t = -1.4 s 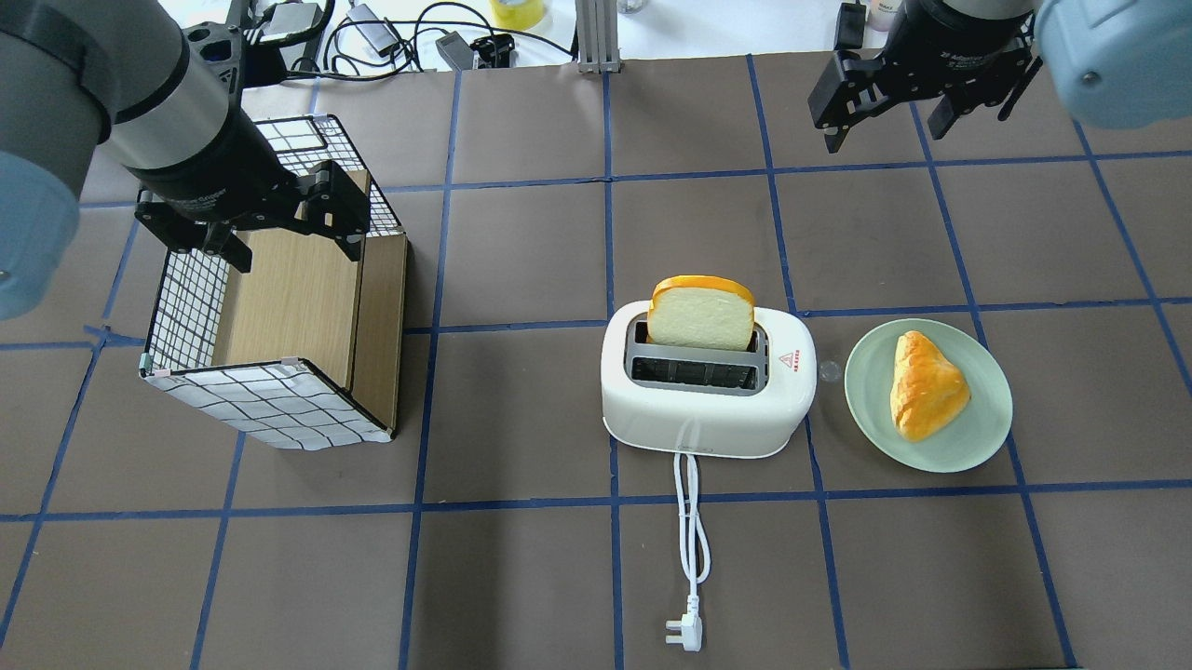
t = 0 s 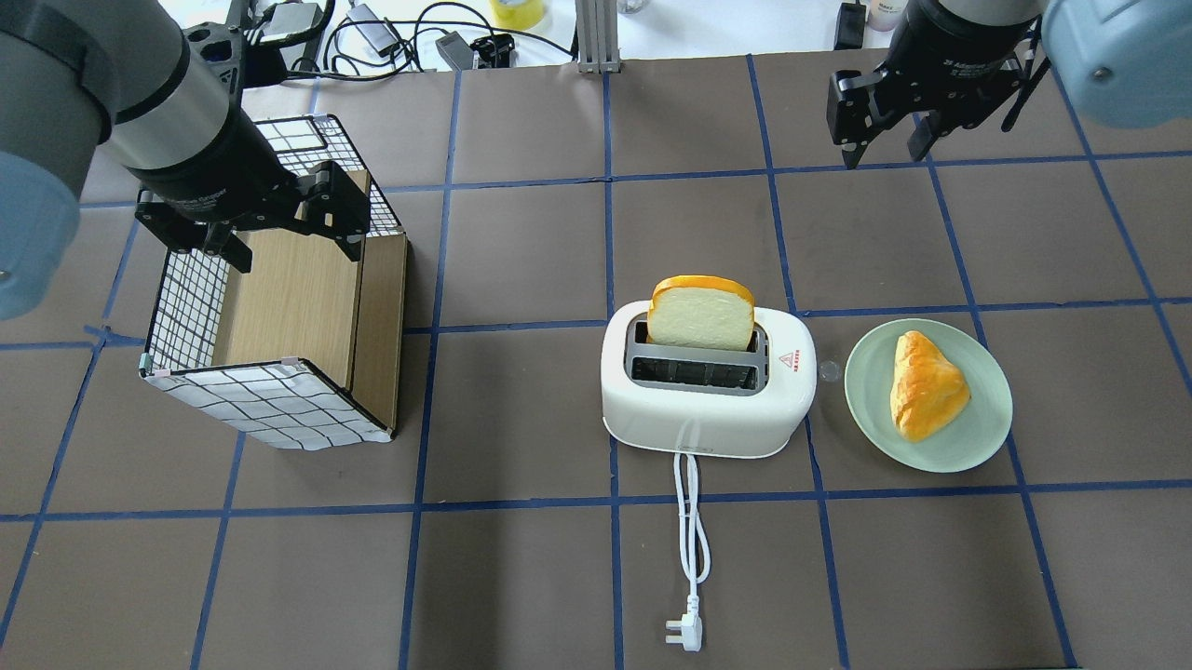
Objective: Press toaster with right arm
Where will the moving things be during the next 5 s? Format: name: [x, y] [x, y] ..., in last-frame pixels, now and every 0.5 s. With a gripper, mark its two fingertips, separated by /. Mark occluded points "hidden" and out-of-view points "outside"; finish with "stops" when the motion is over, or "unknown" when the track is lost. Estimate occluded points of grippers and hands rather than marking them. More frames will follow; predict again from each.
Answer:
robot's right gripper: [847, 158]/[918, 150] [873, 233]/[876, 233] [862, 326]/[862, 326] [849, 361]/[849, 361] [848, 365]/[848, 365] [830, 350]/[830, 350] [842, 341]/[842, 341] [854, 350]/[854, 350] [849, 360]/[849, 360] [843, 364]/[843, 364] [839, 371]/[839, 371]

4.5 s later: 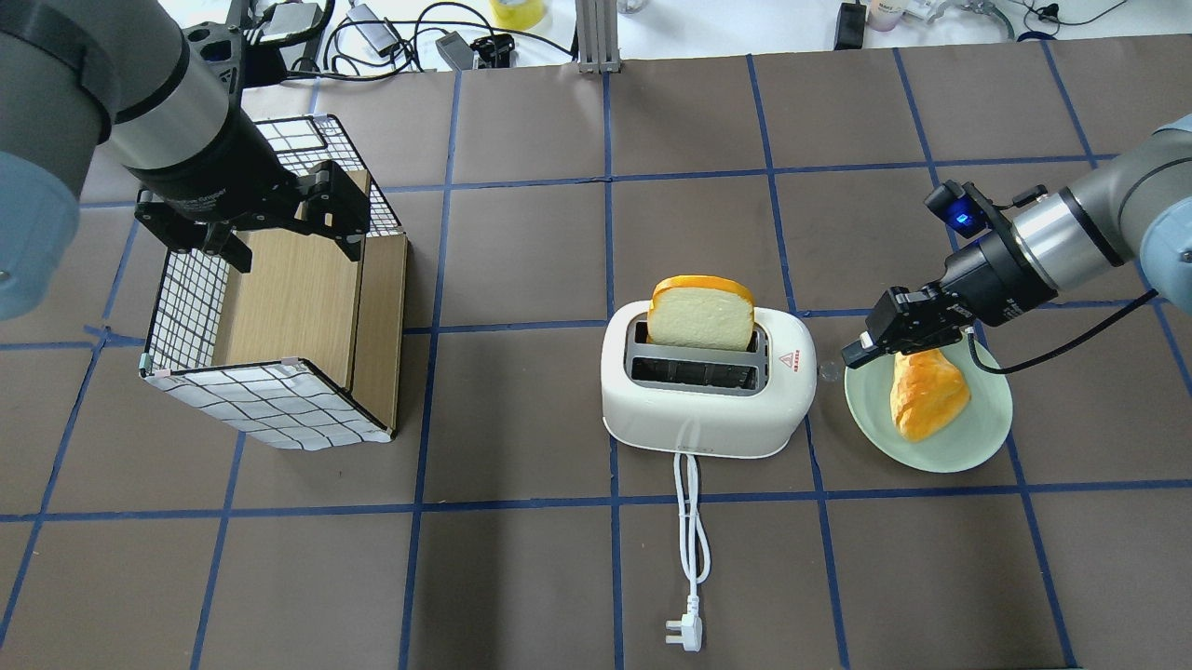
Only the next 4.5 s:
robot's right gripper: [843, 364]/[843, 364] [839, 370]/[839, 370] [834, 374]/[834, 374] [832, 375]/[832, 375] [824, 390]/[824, 390] [833, 379]/[833, 379] [892, 326]/[892, 326] [908, 241]/[909, 241] [840, 174]/[896, 170] [807, 152]/[913, 143]

